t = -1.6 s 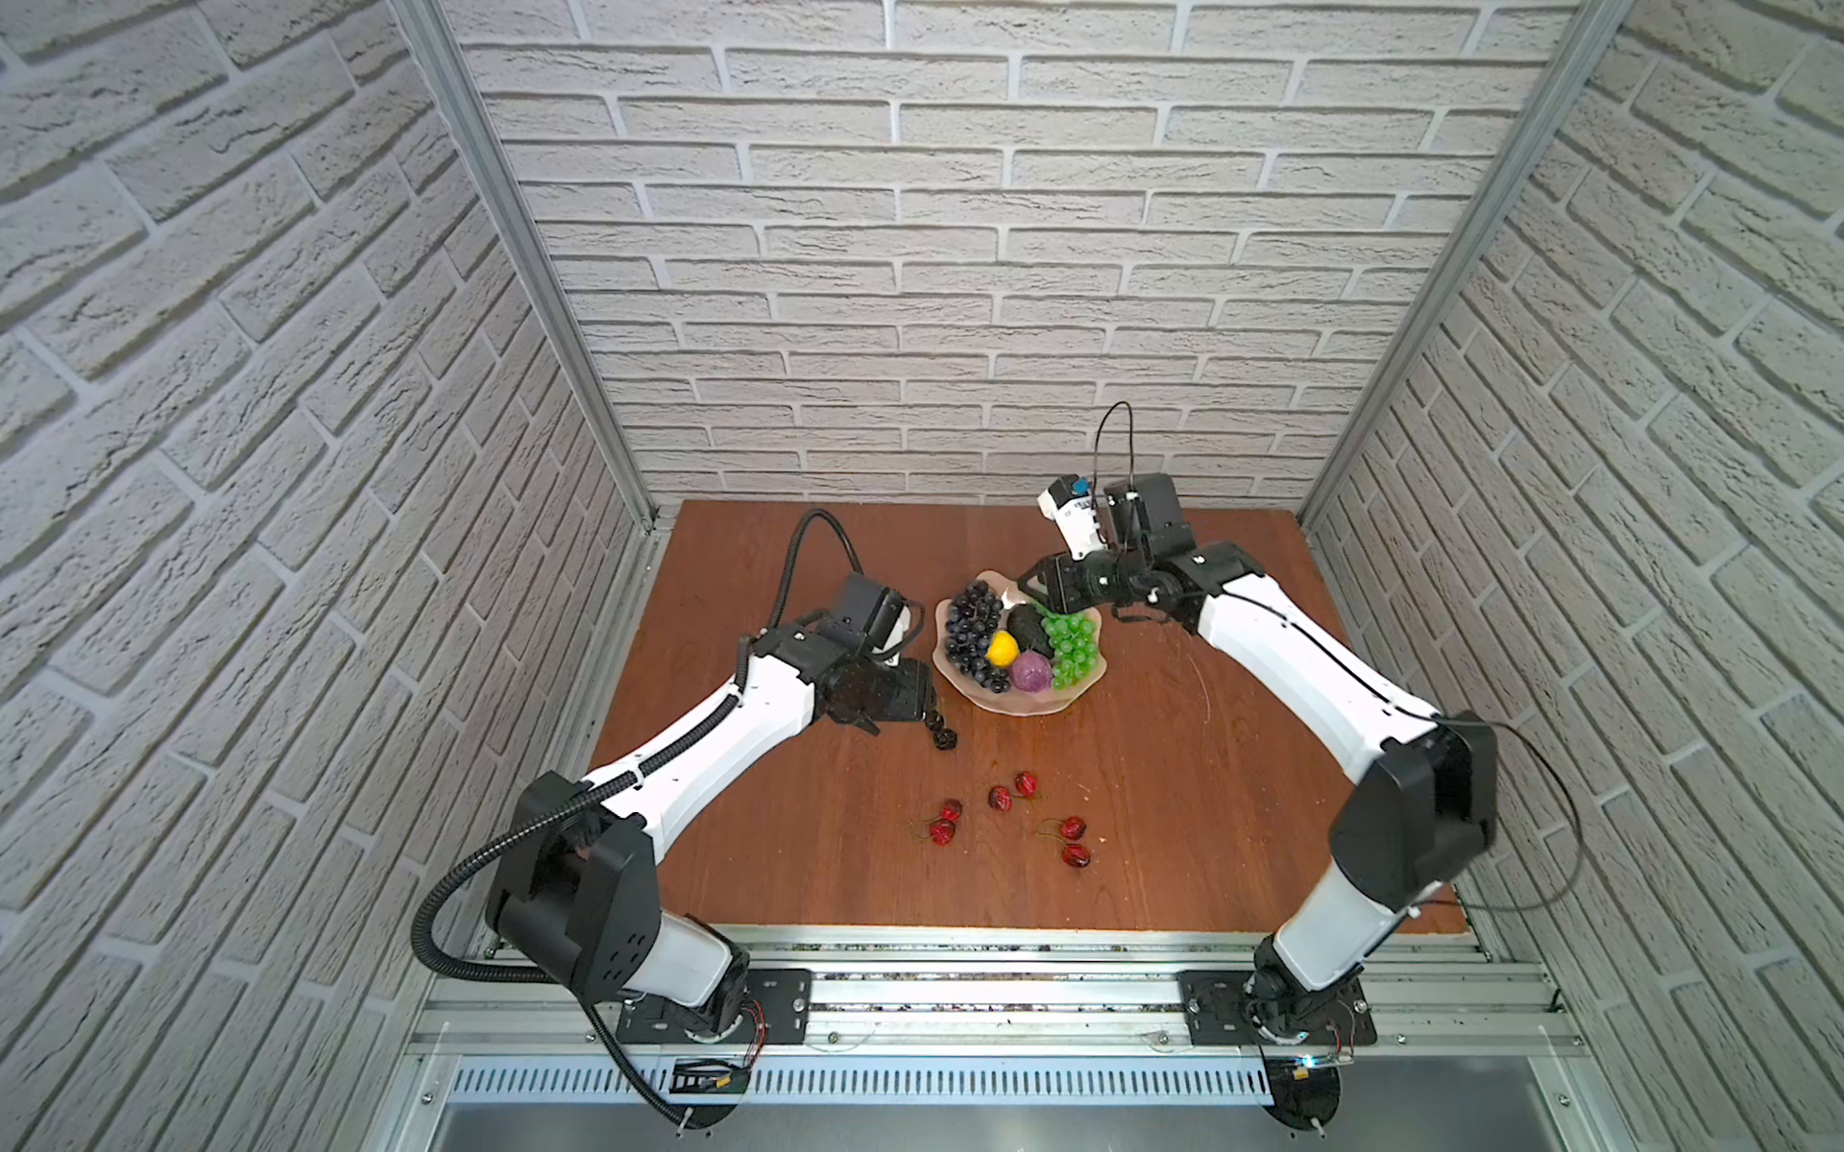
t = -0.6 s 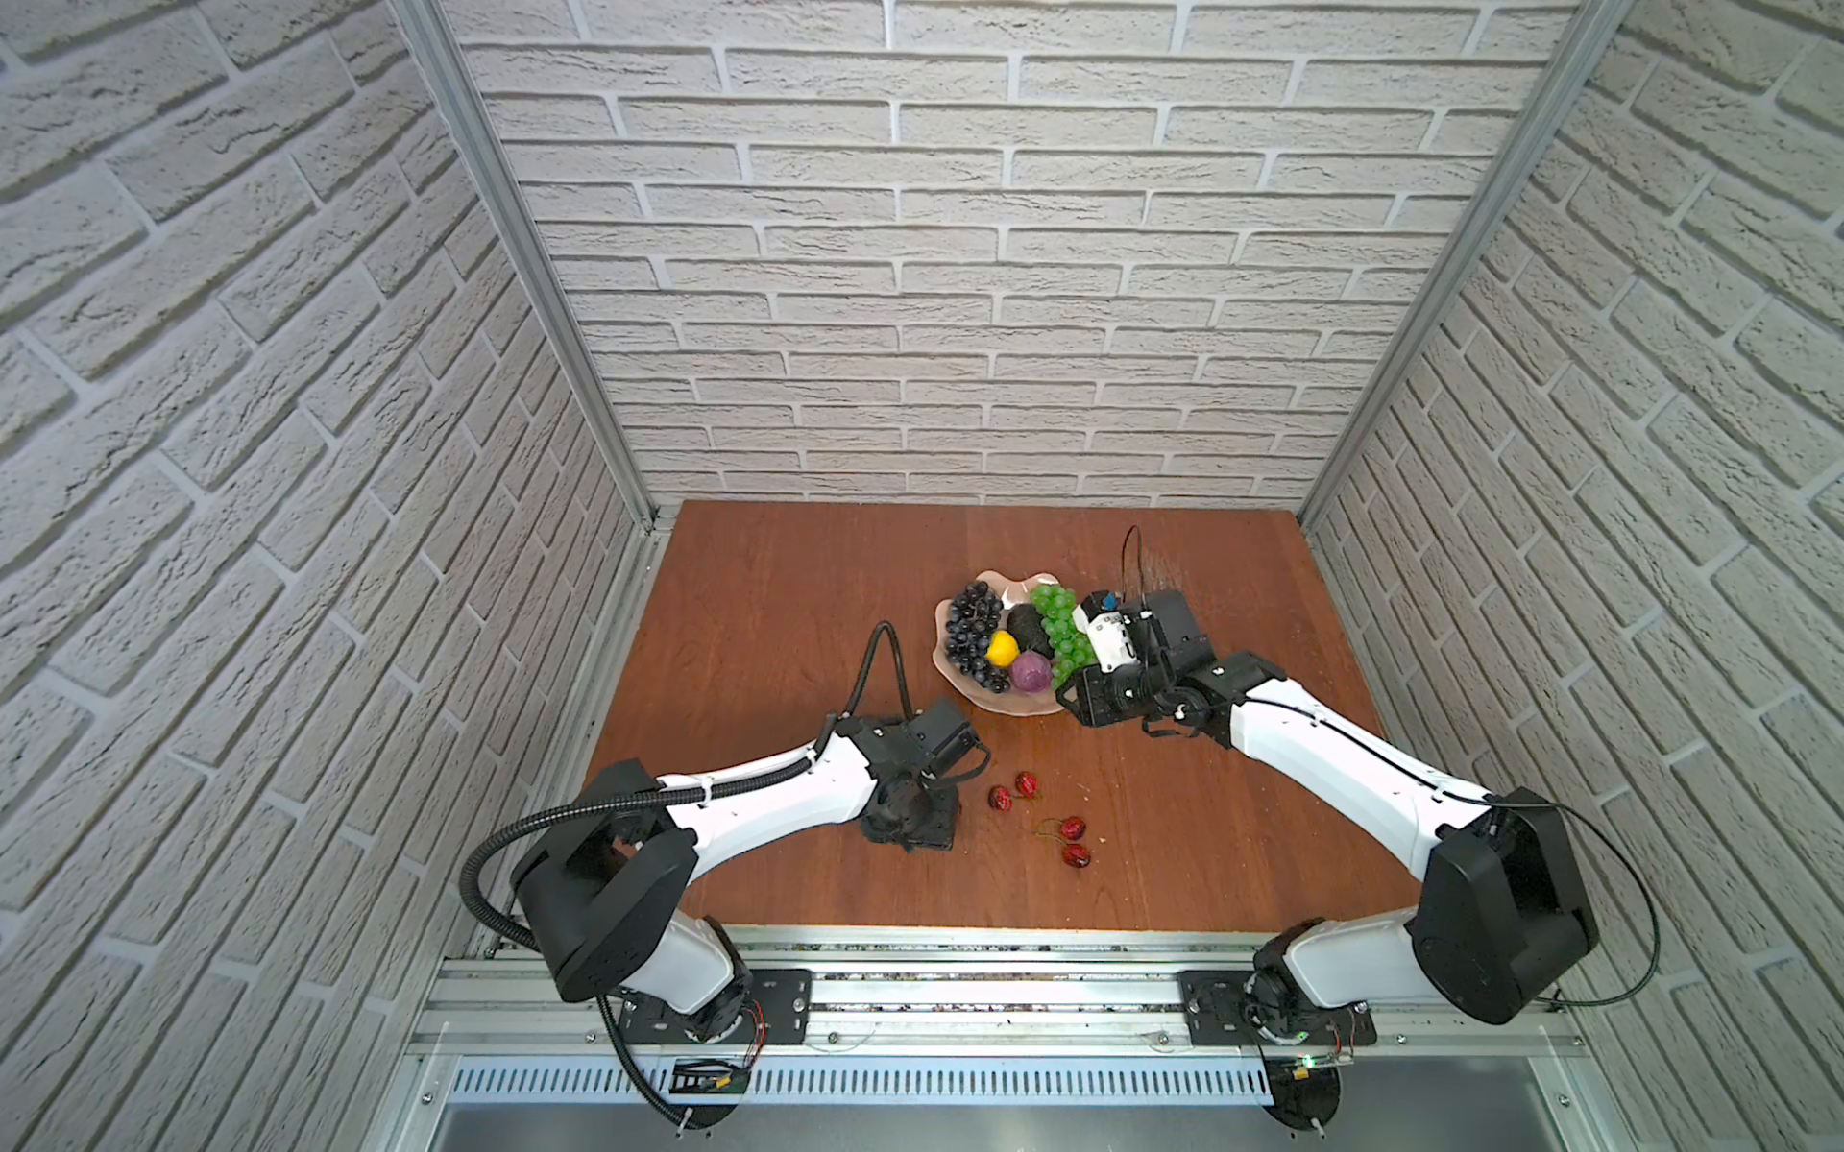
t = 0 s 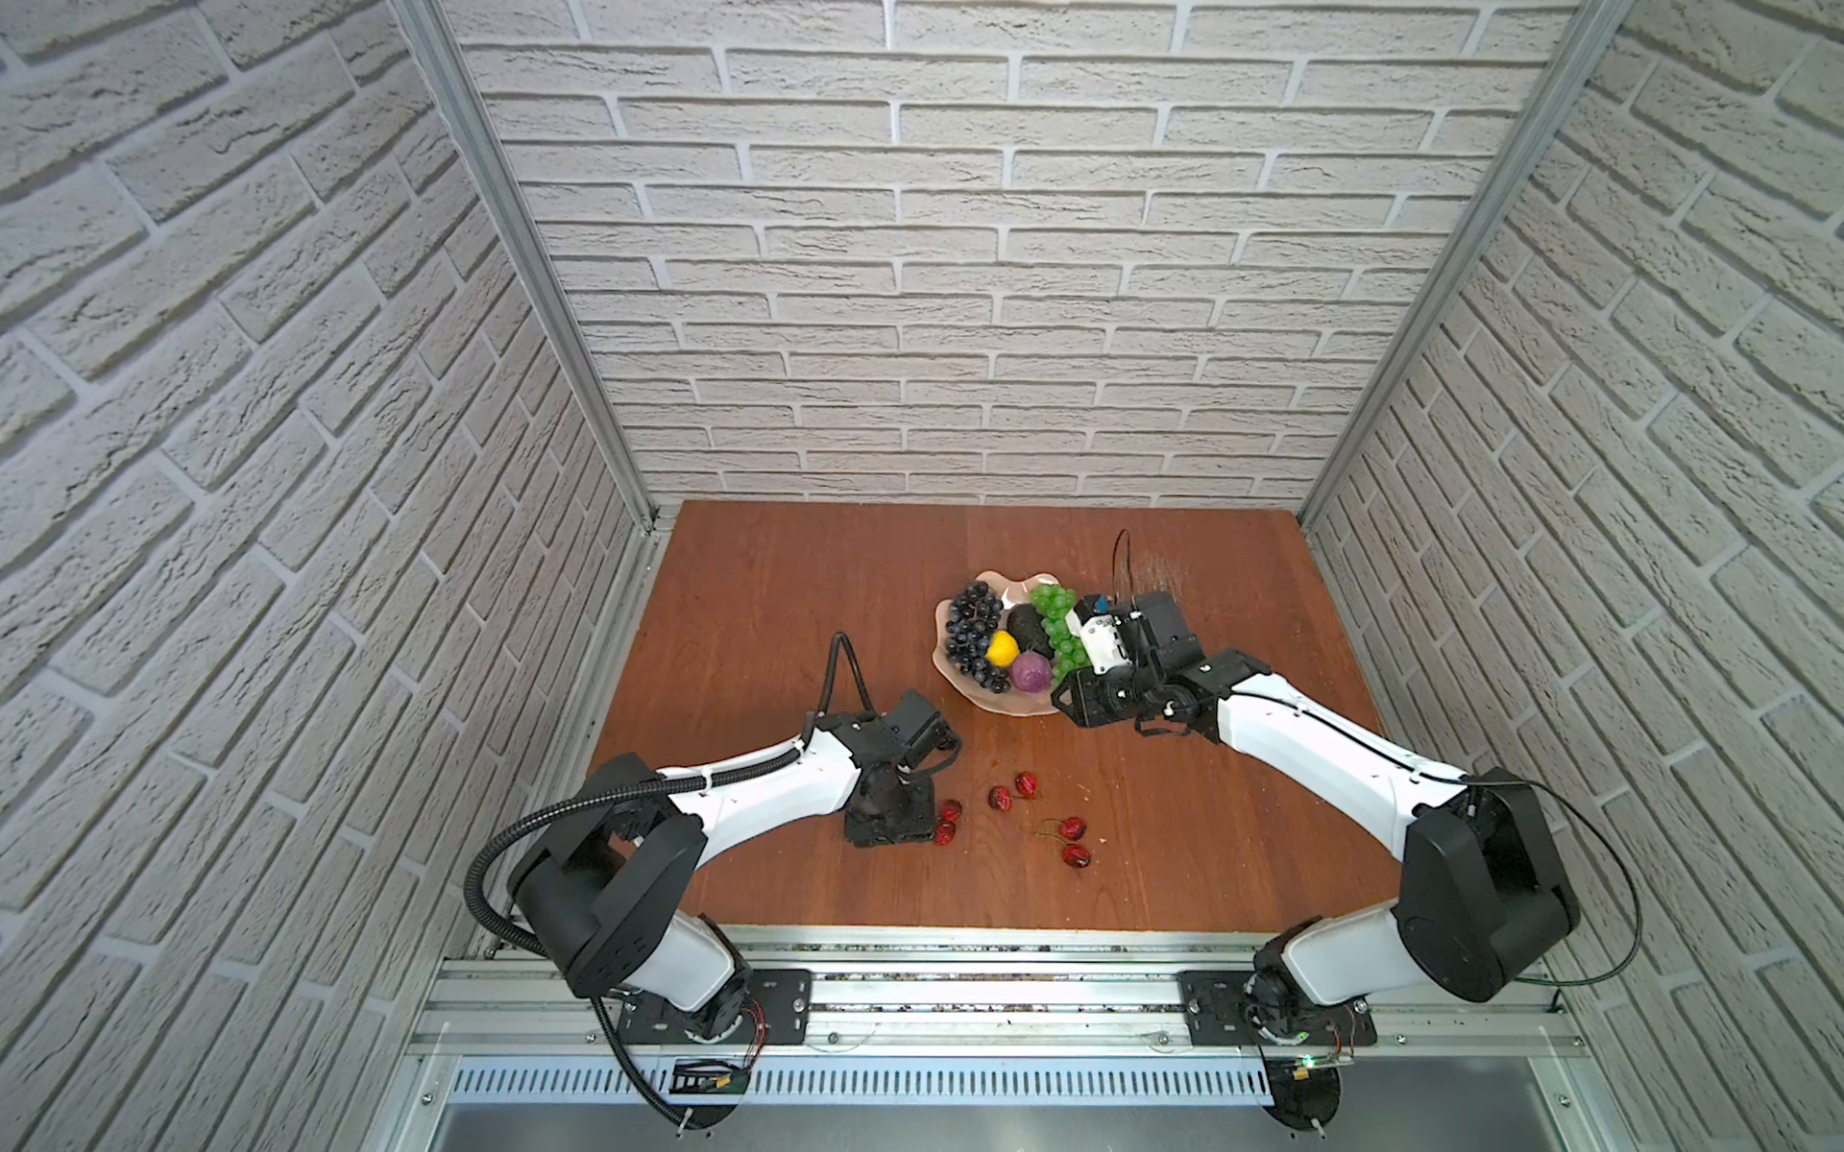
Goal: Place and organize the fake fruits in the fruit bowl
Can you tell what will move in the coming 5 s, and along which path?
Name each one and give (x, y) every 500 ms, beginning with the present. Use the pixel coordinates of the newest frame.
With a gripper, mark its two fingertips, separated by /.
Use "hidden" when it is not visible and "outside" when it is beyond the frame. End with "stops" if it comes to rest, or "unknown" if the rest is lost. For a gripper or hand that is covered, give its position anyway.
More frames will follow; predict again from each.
red cherry pair: (945, 821) (950, 821) (955, 822) (959, 827) (957, 835) (957, 838) (959, 841) (962, 855) (957, 847) (942, 802) (974, 702)
robot's left gripper: (891, 840)/(928, 832) (900, 838)/(934, 833) (912, 838)/(925, 837) (919, 834)/(919, 834) (918, 812)/(925, 810) (904, 839)/(949, 824) (919, 842)/(959, 827) (942, 845)/(957, 839) (950, 832)/(951, 832) (938, 775)/(939, 774) (977, 655)/(977, 655)

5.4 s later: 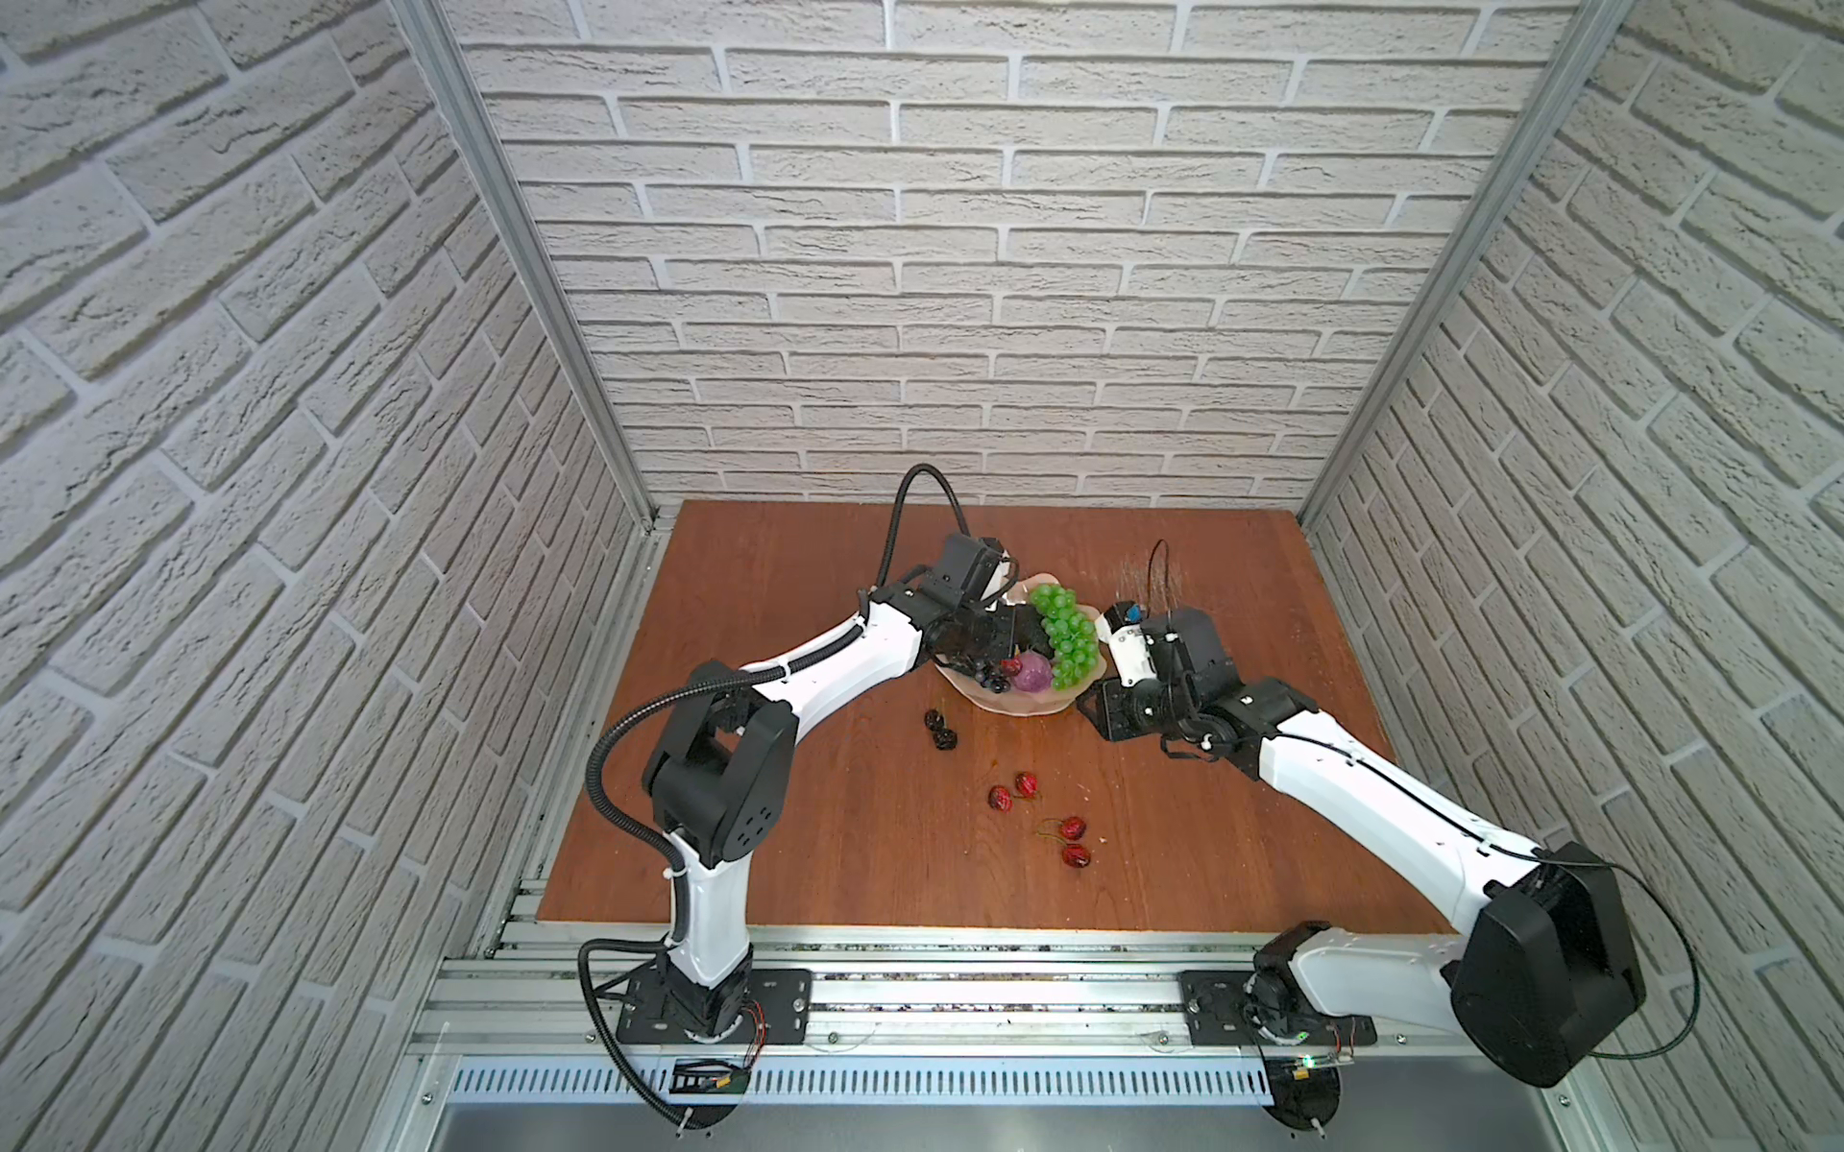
robot's left gripper: (1012, 636)/(1012, 636) (1011, 637)/(1018, 637) (1003, 632)/(1026, 633) (949, 635)/(984, 634) (878, 668)/(917, 661) (862, 672)/(901, 663) (858, 673)/(898, 663) (856, 674)/(895, 664) stops
robot's right gripper: (1076, 700)/(1095, 696) (1079, 704)/(1099, 701) (1085, 712)/(1105, 709) (1054, 780)/(1077, 766) (1023, 845)/(1045, 815) (1035, 852)/(1053, 824) (1042, 843)/(1047, 835) (1045, 824)/(1045, 823) (1034, 779)/(1048, 766) (1036, 845)/(1061, 816) (1043, 838)/(1061, 818)

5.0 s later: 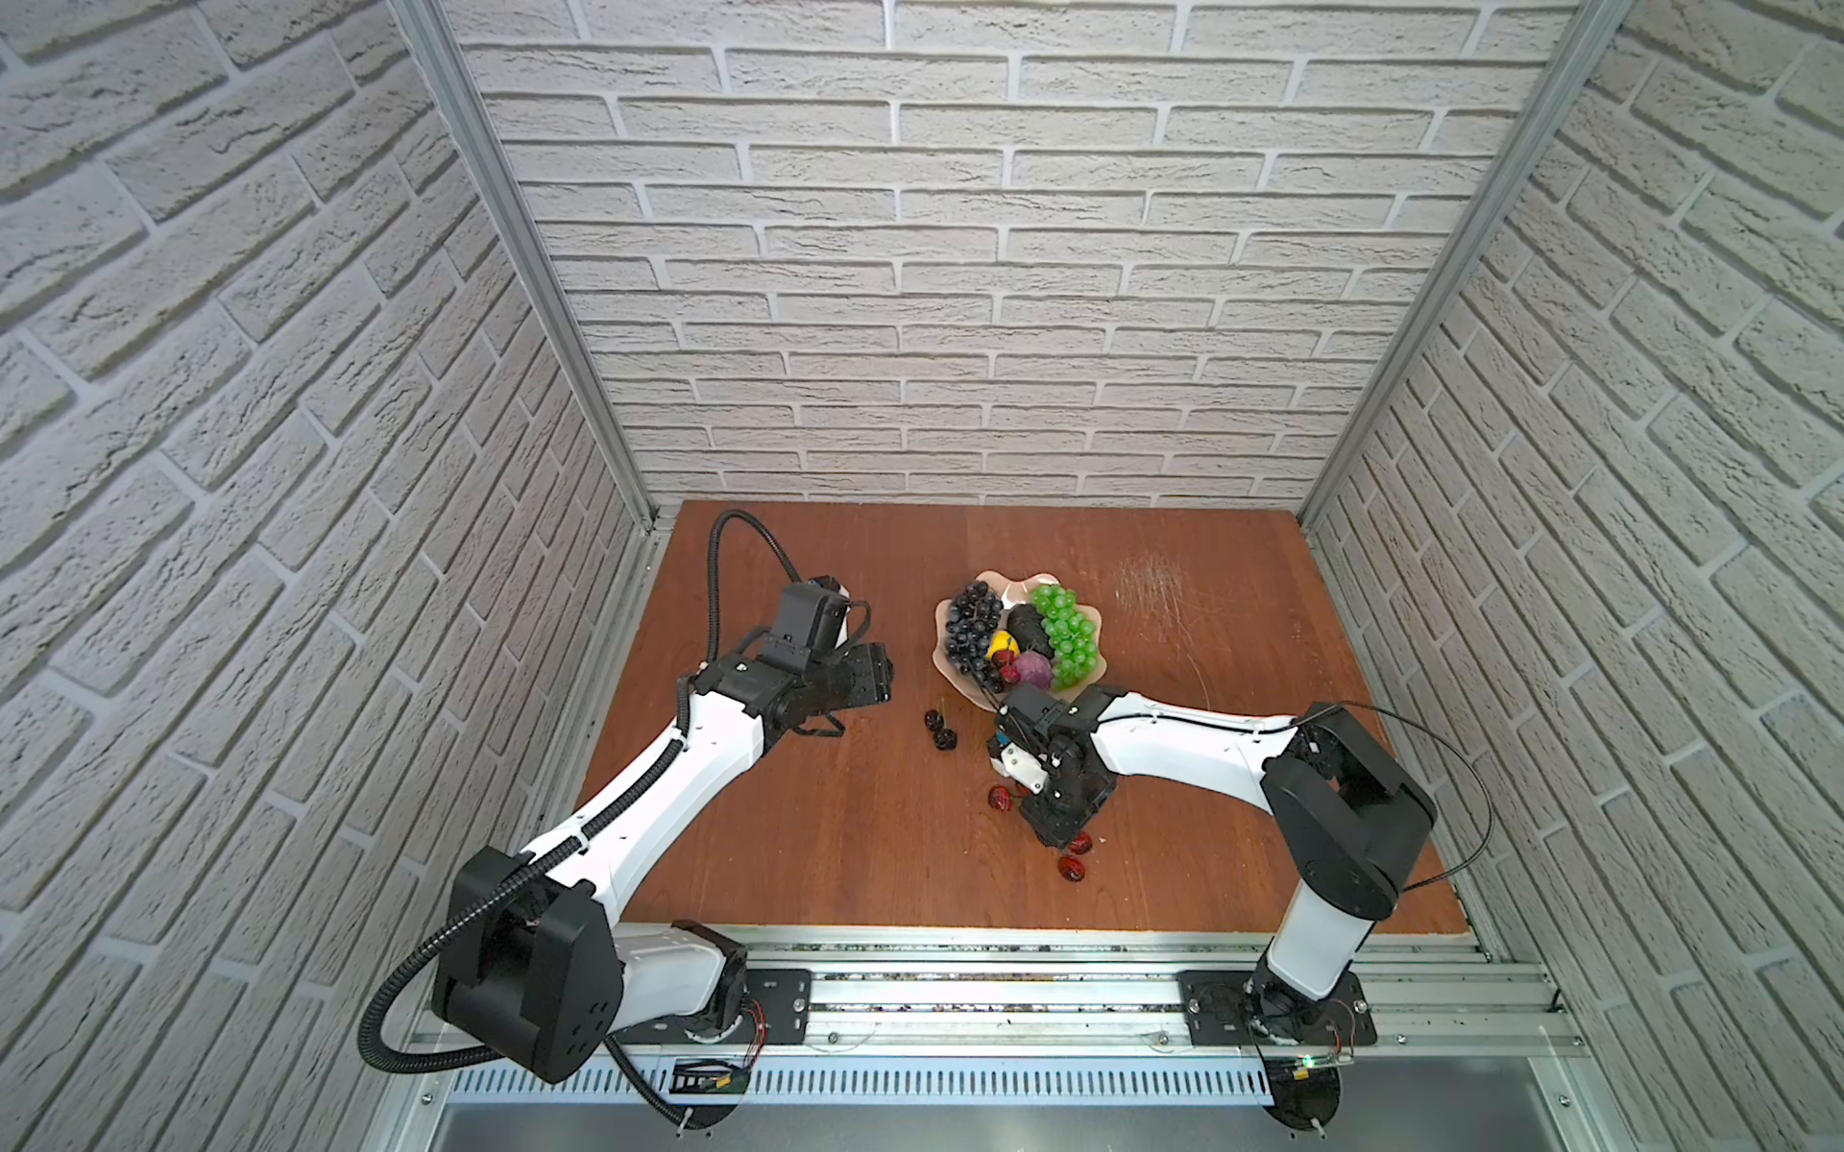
red cherry pair: (1075, 855) (1072, 855) (1075, 815) (1049, 665) (1054, 672) (1055, 684) stops
robot's left gripper: (843, 680)/(887, 668) (841, 679)/(885, 667) (840, 679)/(885, 666) (839, 678)/(884, 666) (837, 682)/(881, 669) (843, 693)/(887, 679) (858, 703)/(904, 691) (894, 722)/(942, 718) (916, 717)/(958, 715) (919, 718)/(946, 716) (929, 707)/(939, 706)
robot's right gripper: (1043, 838)/(1061, 818) (1048, 832)/(1049, 831) (1052, 776)/(1053, 775) (1047, 624)/(1048, 624) (1051, 634)/(1052, 633) (1047, 649)/(1048, 649) (1046, 647)/(1061, 644) (1066, 630)/(1091, 625) (1063, 646)/(1086, 641) stops

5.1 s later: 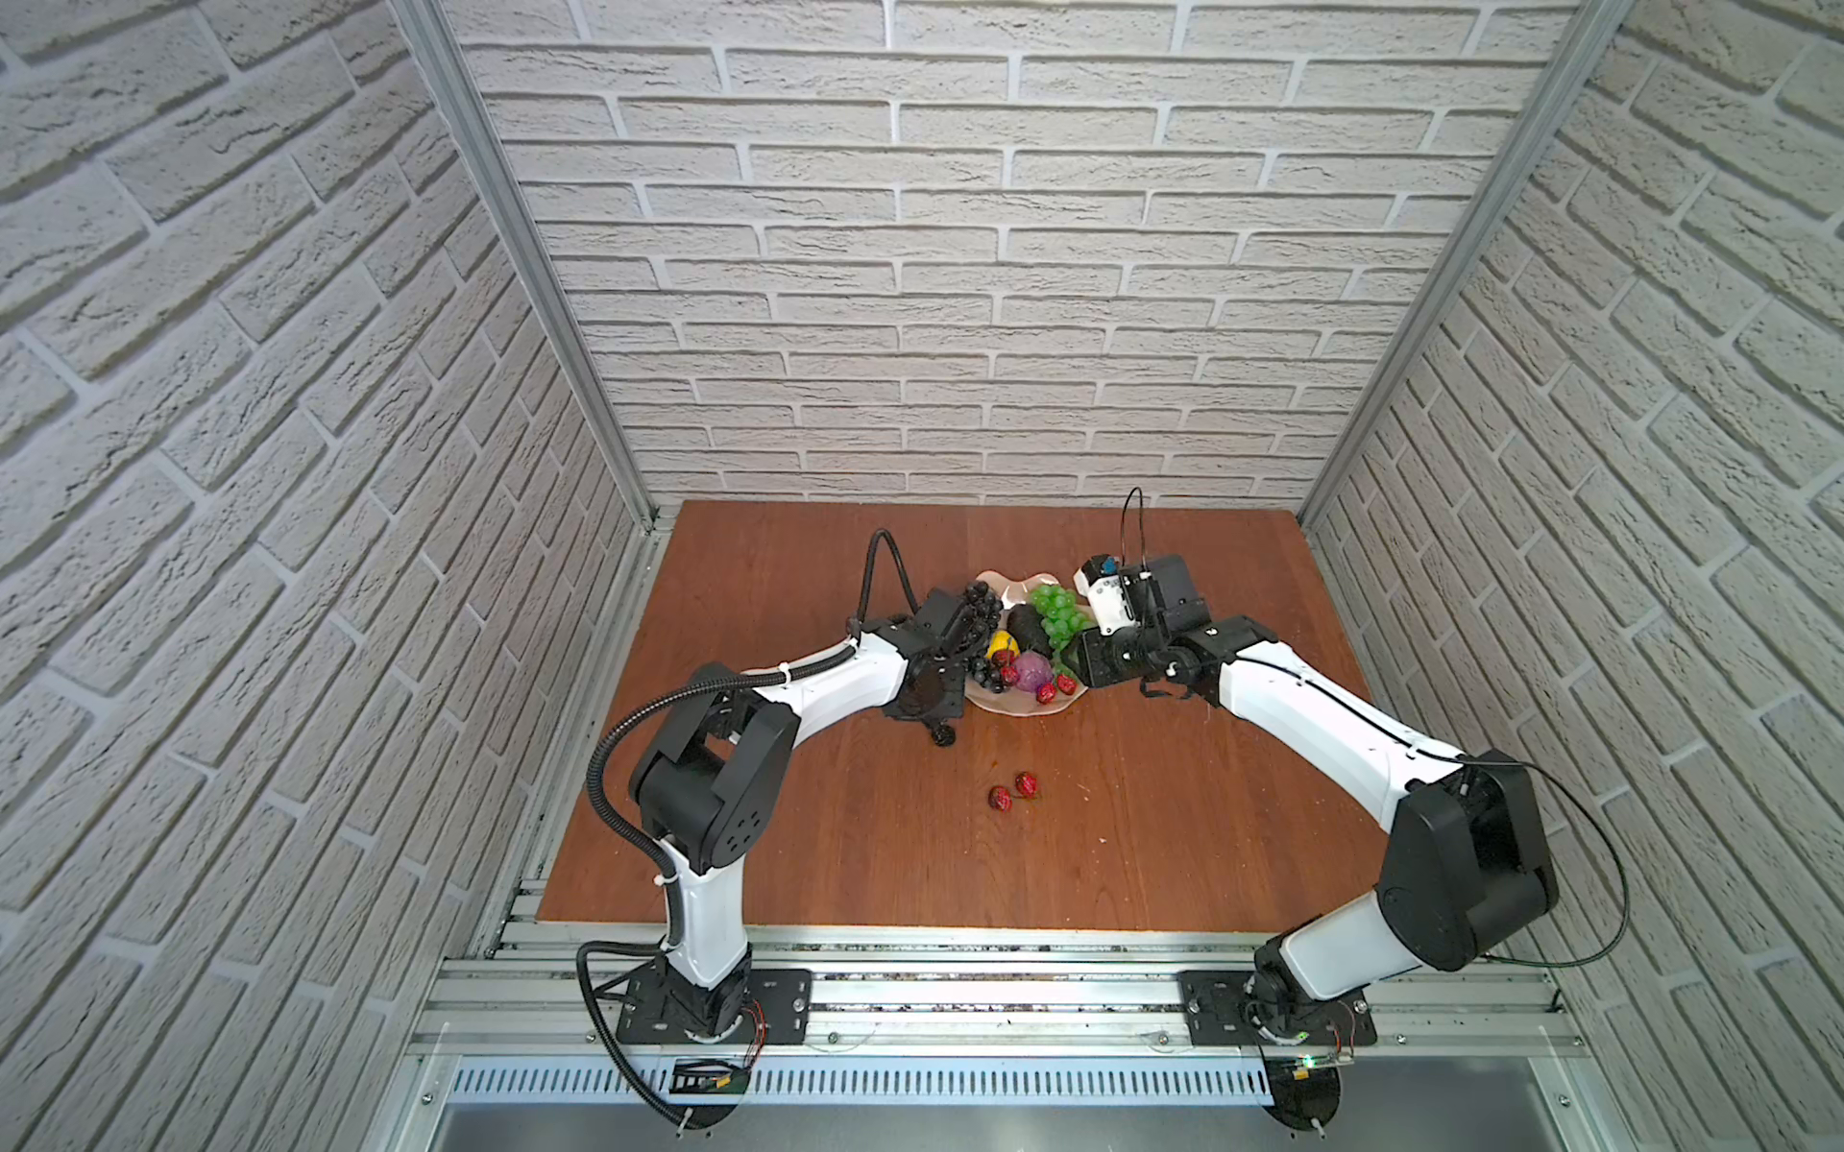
dark cherry pair: (939, 729) (927, 726) (959, 694) (1028, 639) (1049, 648) stops
robot's left gripper: (932, 707)/(938, 706) (929, 707)/(929, 707) (969, 666)/(969, 666) (1036, 614)/(1036, 614) (1058, 623)/(1058, 623) (1051, 628)/(1064, 626) (1030, 608)/(1051, 606) (972, 640)/(1003, 638) (897, 673)/(934, 668) stops
robot's right gripper: (1061, 653)/(1081, 648) (1058, 655)/(1079, 651) (1060, 677)/(1081, 673) (1082, 714)/(1106, 711) (1082, 709)/(1107, 706) (1081, 710)/(1106, 707) (1079, 700)/(1103, 696) (1027, 749)/(1050, 739) (1009, 792)/(1037, 778) (1014, 798)/(1041, 790) (1023, 798)/(1048, 794)

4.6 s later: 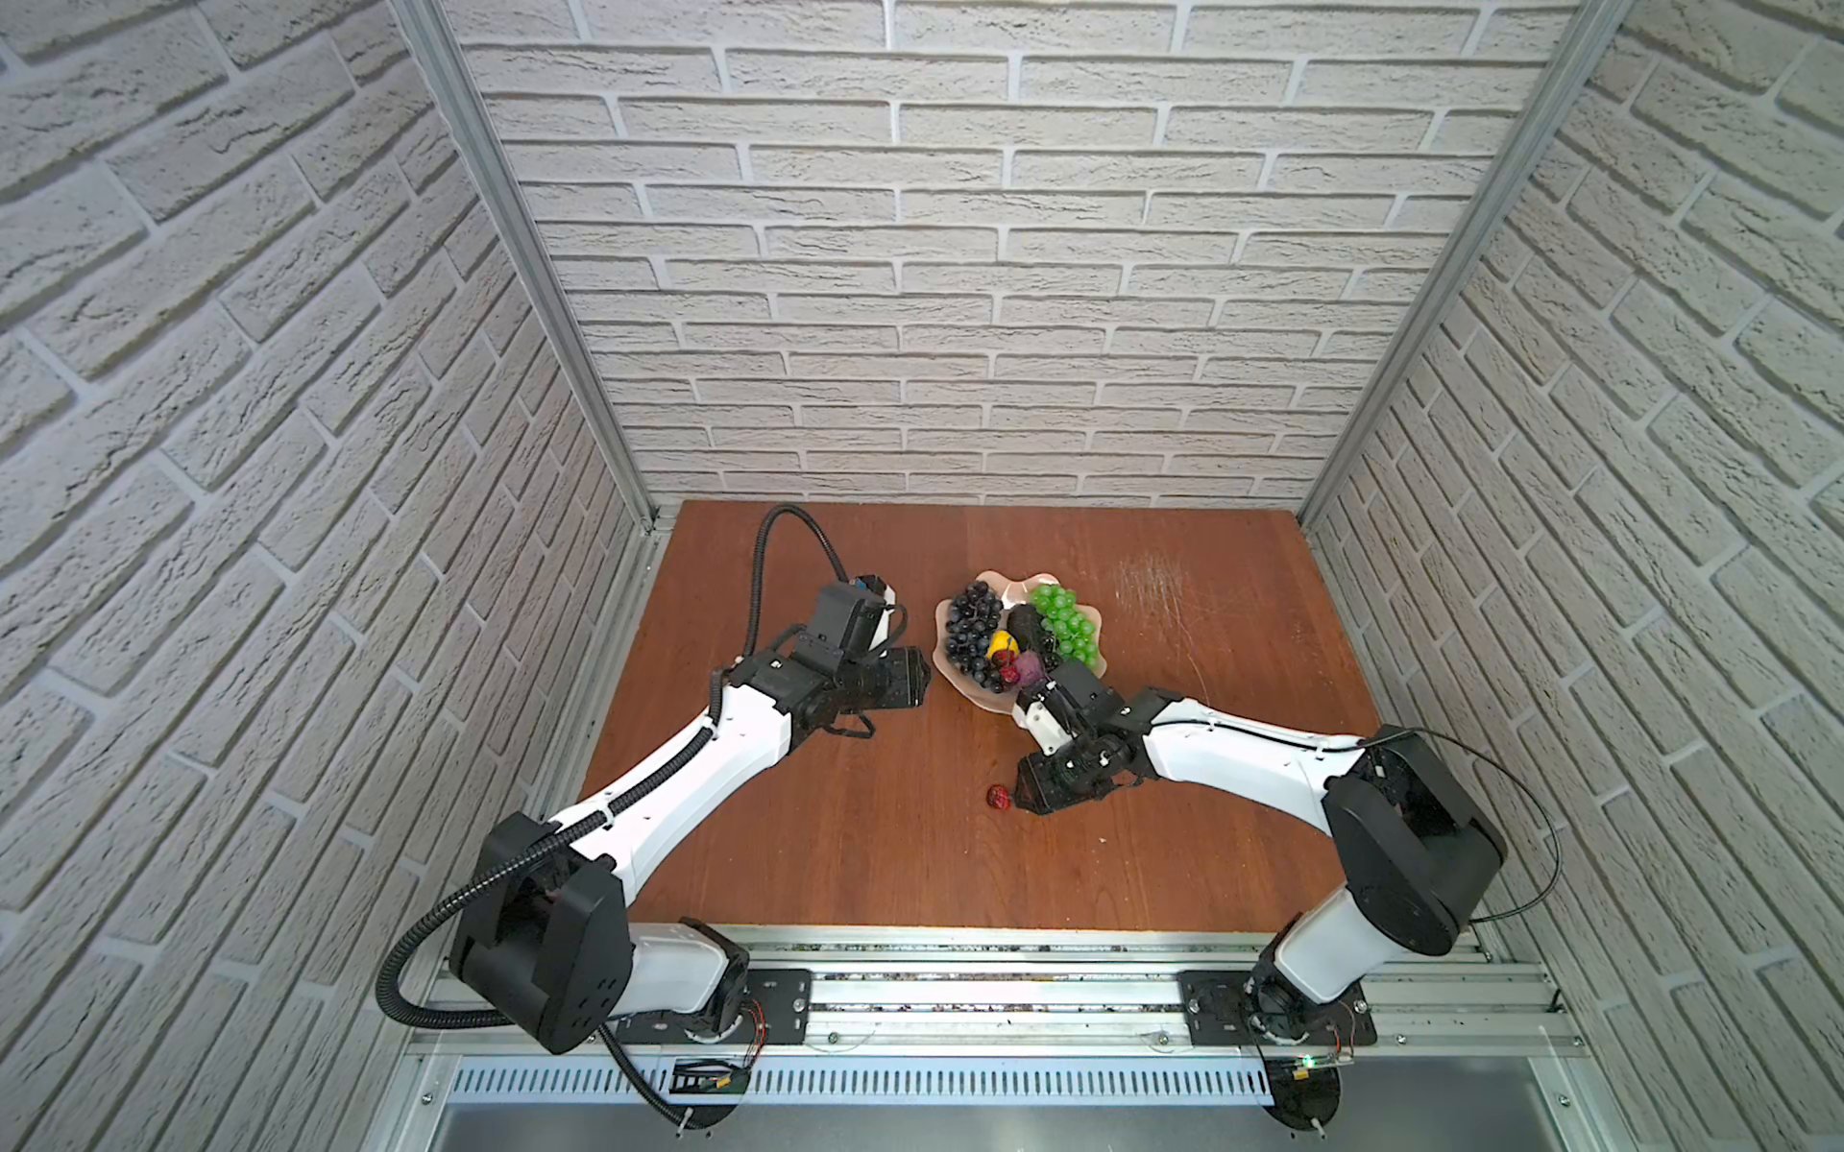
red cherry pair: (1014, 792) (1014, 792) (1012, 790) (1015, 785) (1028, 752) (1047, 661) (1055, 656) (1047, 681) stops
robot's left gripper: (889, 678)/(926, 672) (886, 680)/(923, 673) (884, 679)/(922, 672) (883, 681)/(921, 674) (883, 681)/(921, 674) (880, 681)/(918, 674) (878, 681)/(916, 673) (878, 681)/(917, 674) (877, 683)/(916, 675) (853, 682)/(910, 671) (715, 643)/(788, 628)
robot's right gripper: (1016, 798)/(1043, 790) (1024, 798)/(1049, 796) (1014, 799)/(1028, 801) (1024, 800)/(1025, 800) (1034, 772)/(1035, 772) (1054, 652)/(1055, 652) (1058, 676)/(1059, 676) (1051, 685)/(1051, 685) (1046, 678)/(1052, 678) (1049, 634)/(1070, 633) (1117, 562)/(1189, 546)

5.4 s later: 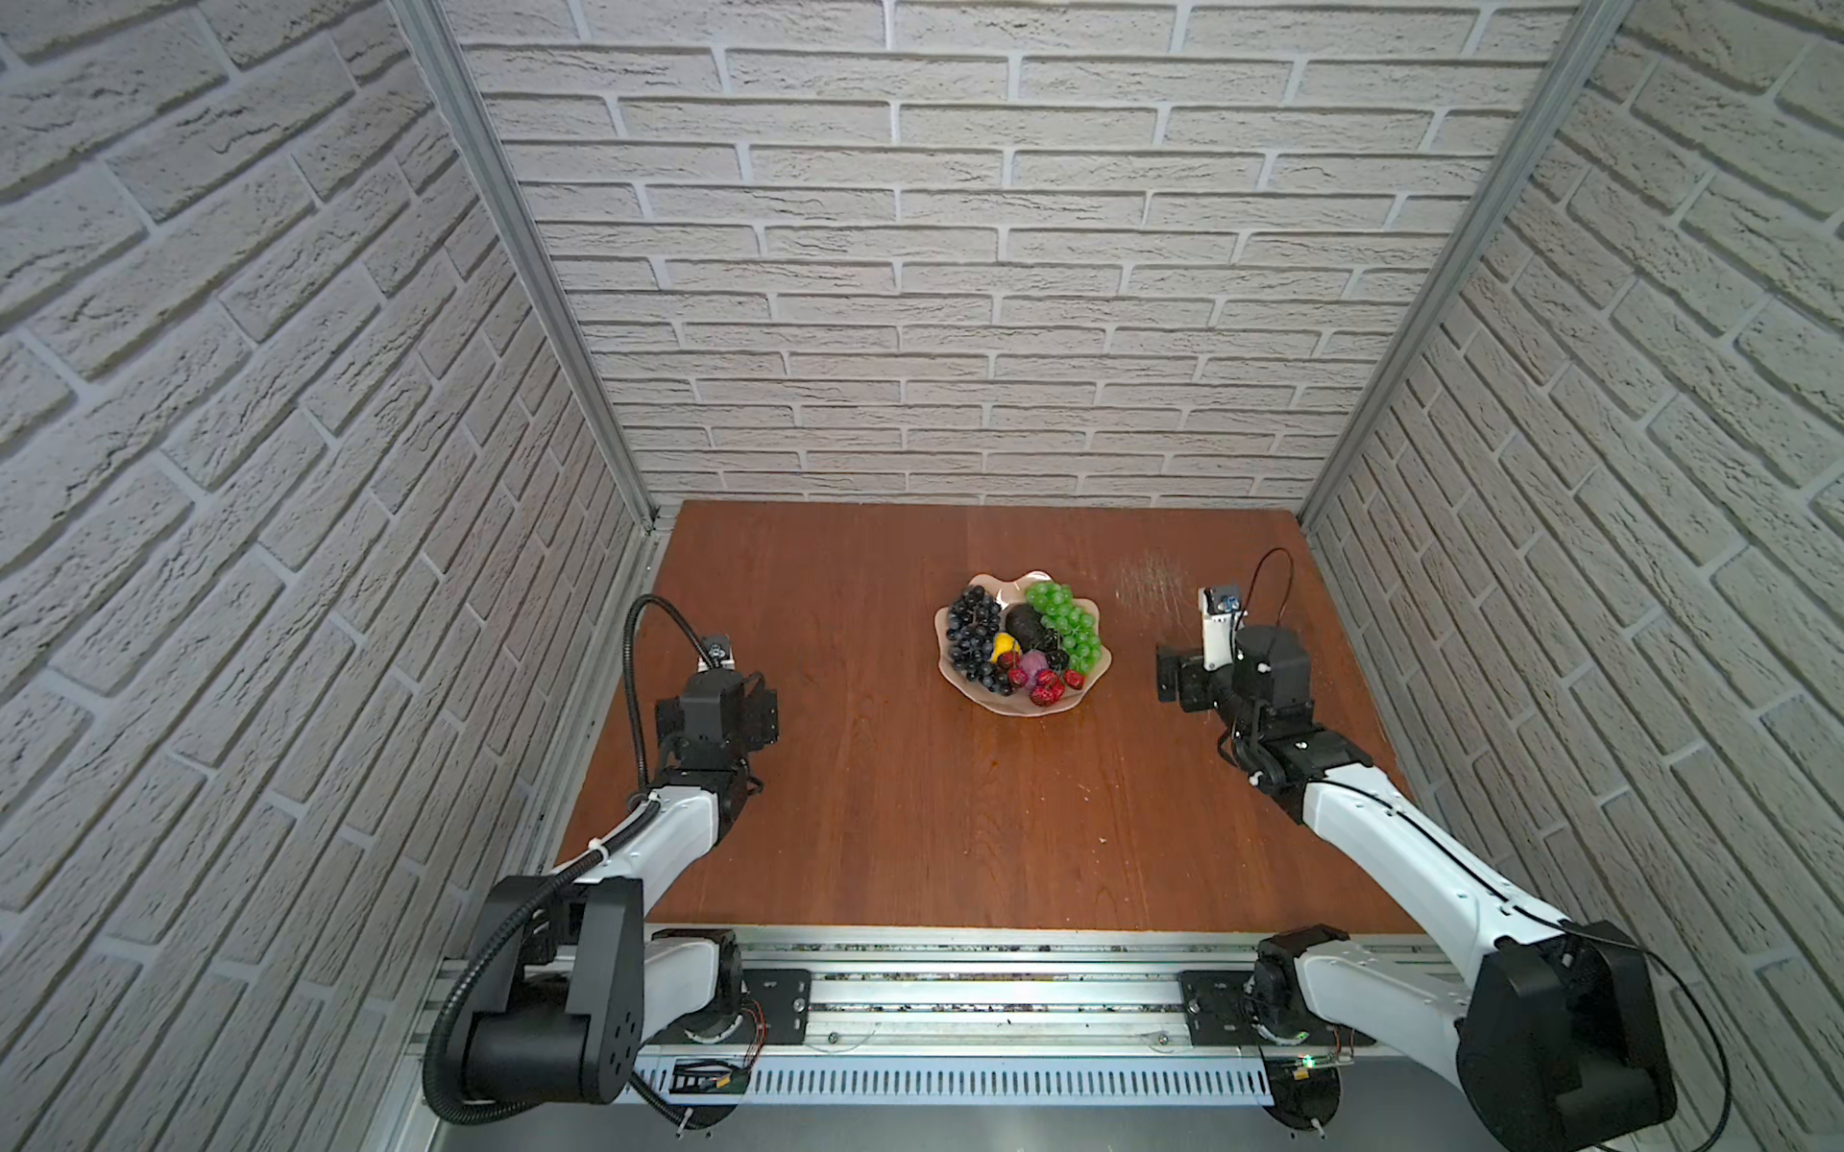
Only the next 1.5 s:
robot's right gripper: (1157, 647)/(1230, 637) (1162, 666)/(1229, 664) (1153, 675)/(1218, 672) (1152, 675)/(1217, 672)

